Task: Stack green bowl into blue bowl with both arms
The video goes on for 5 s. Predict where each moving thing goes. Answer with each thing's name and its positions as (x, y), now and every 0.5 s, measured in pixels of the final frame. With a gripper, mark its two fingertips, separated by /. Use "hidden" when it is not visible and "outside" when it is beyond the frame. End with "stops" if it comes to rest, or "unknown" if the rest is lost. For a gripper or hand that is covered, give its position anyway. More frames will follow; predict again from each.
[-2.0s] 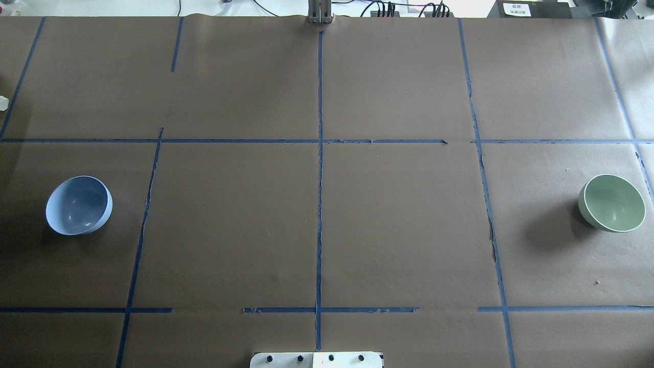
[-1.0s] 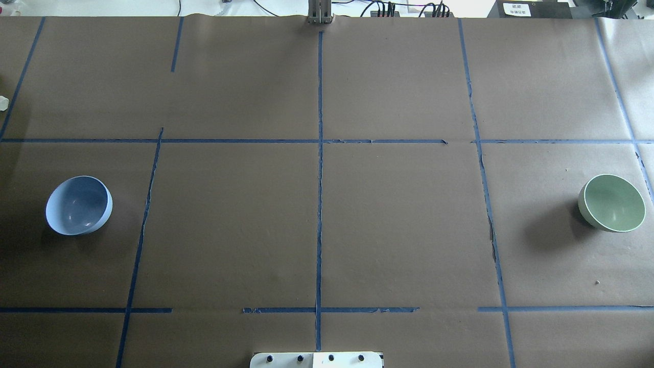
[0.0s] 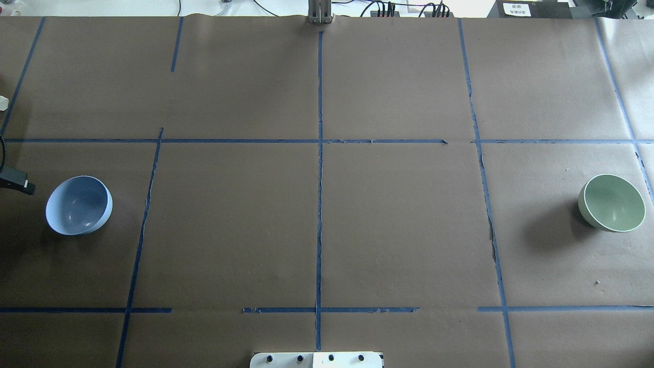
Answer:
blue bowl: (79, 205) (80, 205) (82, 205) (143, 199) (225, 189) (307, 180) (317, 182) (319, 185) stops
robot's left gripper: outside/(35, 192) (36, 198)/(70, 193) (55, 203)/(75, 200) (85, 196)/(87, 195) (228, 188)/(229, 187) (296, 194)/(297, 193) (295, 195)/(296, 195) (285, 196)/(301, 190) (275, 178)/(311, 162) (269, 175)/(304, 158) (268, 174)/(303, 157)
robot's right gripper: outside outside outside outside outside outside outside outside outside (631, 188)/outside (618, 206)/(645, 202)

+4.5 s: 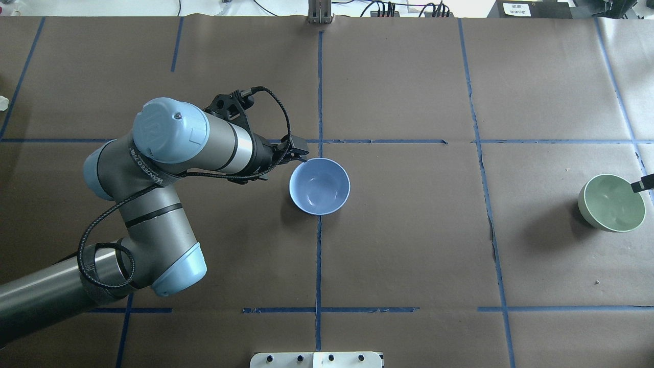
green bowl: (612, 203) (614, 203) (598, 207) (496, 169) (430, 168) (369, 171) (312, 175) (317, 180) (322, 184) stops
robot's left gripper: (269, 175)/(304, 158) (268, 174)/(303, 157) (268, 174)/(304, 157) (257, 177)/(293, 159) (225, 175)/(261, 156) (220, 175)/(256, 155) (219, 176)/(255, 156) (219, 176)/(255, 156) (218, 176)/(254, 157) (192, 182)/(229, 165) (90, 177)/(134, 173)
robot's right gripper: (629, 189)/outside (618, 207)/(644, 202) (602, 206)/(605, 206) (510, 178)/(512, 179) (374, 169)/(376, 170) (338, 189)/(340, 190) (333, 189)/(335, 190) (334, 189)/(341, 192) (354, 172)/(387, 187) (481, 146)/(513, 162) (617, 131)/(652, 130)

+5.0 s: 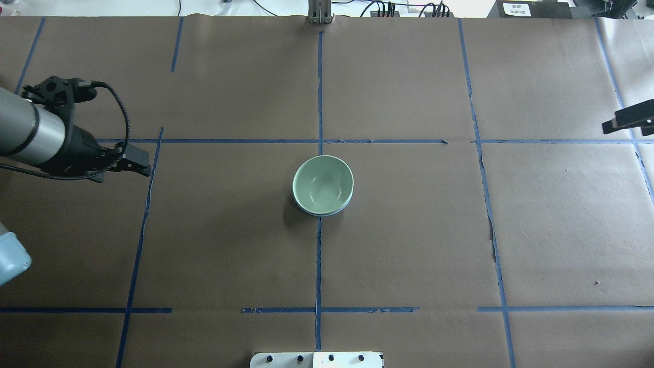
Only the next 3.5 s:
robot's left gripper: (102, 178)/(145, 172) outside/(7, 168) outside outside outside outside outside outside
robot's right gripper: (606, 131)/(641, 132) outside outside outside outside outside outside outside

